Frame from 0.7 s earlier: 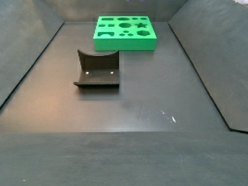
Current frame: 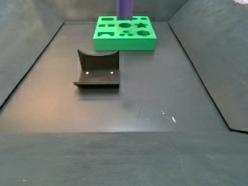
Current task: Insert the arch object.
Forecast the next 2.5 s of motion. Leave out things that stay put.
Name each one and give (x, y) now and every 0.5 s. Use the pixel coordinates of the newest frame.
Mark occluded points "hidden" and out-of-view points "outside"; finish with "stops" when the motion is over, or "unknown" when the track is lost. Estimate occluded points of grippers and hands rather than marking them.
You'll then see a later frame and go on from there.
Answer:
purple arch peg: (125, 9) (118, 14) (113, 16) (109, 17) (105, 18) (102, 19)

